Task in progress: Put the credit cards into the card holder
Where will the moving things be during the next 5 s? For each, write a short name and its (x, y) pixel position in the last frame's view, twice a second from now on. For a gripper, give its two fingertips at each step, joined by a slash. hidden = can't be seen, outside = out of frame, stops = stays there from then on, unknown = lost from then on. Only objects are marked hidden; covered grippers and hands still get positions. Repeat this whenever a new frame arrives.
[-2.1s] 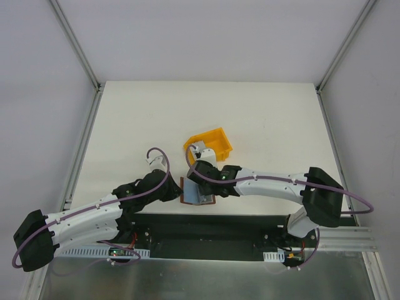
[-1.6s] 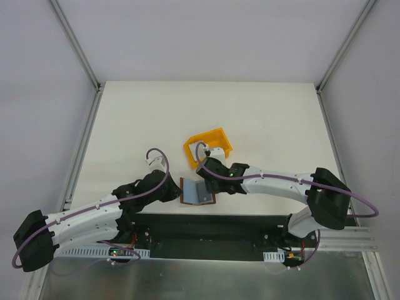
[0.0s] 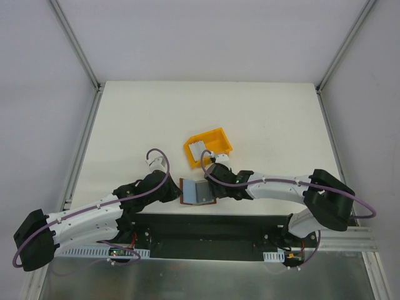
black credit card: (205, 149) (205, 149) (205, 149) (205, 149) (205, 149) (205, 149) (205, 149) (205, 149) (204, 148) (206, 146) (207, 157)
robot's right gripper: (212, 192)/(222, 190) (217, 188)/(227, 187) (224, 187)/(229, 187) (230, 190)/(233, 190) (211, 159)/(220, 157) (201, 149)/(213, 148) (198, 152)/(211, 150) (199, 150)/(207, 149) (202, 148)/(206, 148) (208, 145)/(208, 145) (215, 134)/(215, 134)

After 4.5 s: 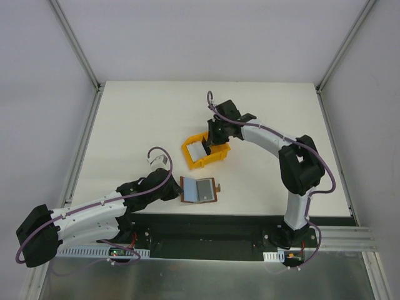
black credit card: (206, 146) (207, 157) (208, 167) (205, 182) (201, 190) (201, 191) (201, 191) (200, 190) (197, 192) (191, 194) (188, 195)
robot's left gripper: (183, 190)/(183, 190) (181, 193)/(181, 193) (180, 194)/(180, 194) (180, 195)/(180, 195) (180, 196)/(180, 196) (179, 197)/(180, 197) stops
robot's right gripper: (208, 145)/(208, 145) (214, 134)/(214, 134) (217, 149)/(217, 149) (206, 187)/(206, 187) (205, 188)/(205, 188) (204, 189)/(204, 189) (204, 190)/(204, 190) (204, 188)/(204, 188) (200, 192)/(200, 192) (199, 193)/(199, 193) (191, 196)/(193, 197)

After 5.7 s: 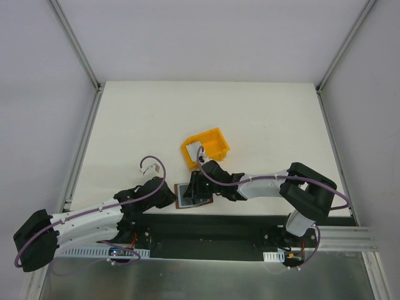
black credit card: (187, 195) (187, 195) (187, 195) (187, 194) (190, 192) (191, 192) (191, 192) (192, 191) (195, 191) (192, 192) (192, 192)
robot's right gripper: (184, 196)/(190, 196) (190, 195)/(197, 194) (188, 197)/(193, 196) (188, 197)/(195, 196) (189, 193)/(197, 191) (186, 195)/(195, 192) (184, 195)/(194, 192) (189, 194)/(197, 191) (193, 191)/(201, 188) (199, 191)/(206, 188) (187, 194)/(197, 191)

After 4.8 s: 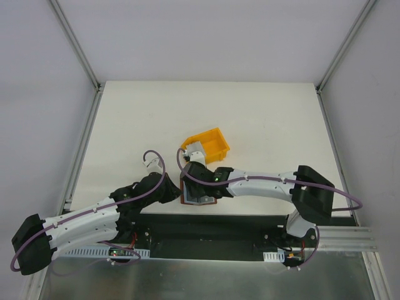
black credit card: (192, 192) (192, 192) (191, 192) (191, 192) (192, 192) (191, 192) (191, 192) (191, 192) (195, 191) (200, 191) (204, 191)
robot's right gripper: (190, 192)/(199, 189) (186, 194)/(196, 191) (185, 193)/(196, 190) (185, 192)/(196, 189) (185, 192)/(196, 188) (187, 191)/(197, 188) (188, 189)/(198, 186) (185, 191)/(195, 187) (190, 191)/(199, 187) (197, 188)/(204, 185) (215, 191)/(222, 189)

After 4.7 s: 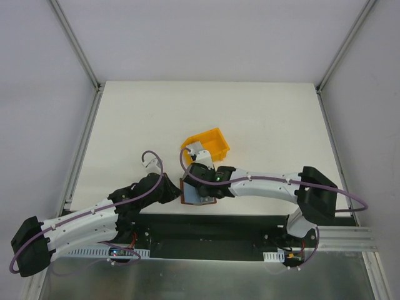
robot's right gripper: (202, 188)/(209, 186) (216, 188)/(223, 186) (216, 194)/(224, 192) (216, 190)/(225, 189) (224, 187)/(232, 187) (229, 188)/(236, 187) (212, 153)/(222, 152) (202, 148)/(216, 147) (194, 150)/(207, 149) (196, 149)/(203, 148) (198, 147)/(201, 147)

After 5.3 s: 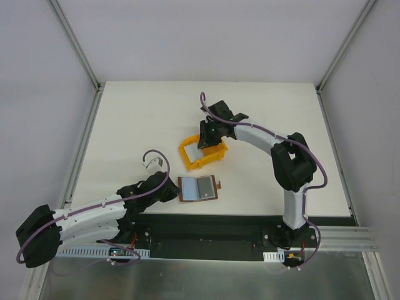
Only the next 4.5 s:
silver credit card: (201, 149) (202, 148) (207, 145) (212, 146) (207, 176) (201, 190) (201, 190) stops
robot's right gripper: (199, 147)/(201, 147) (202, 143)/(202, 143) (209, 141)/(209, 141) (217, 132)/(217, 132) (210, 183)/(210, 183) (204, 185)/(204, 185) (200, 185)/(201, 185) (201, 186)/(201, 186) (203, 183)/(203, 183) (200, 186)/(200, 186)

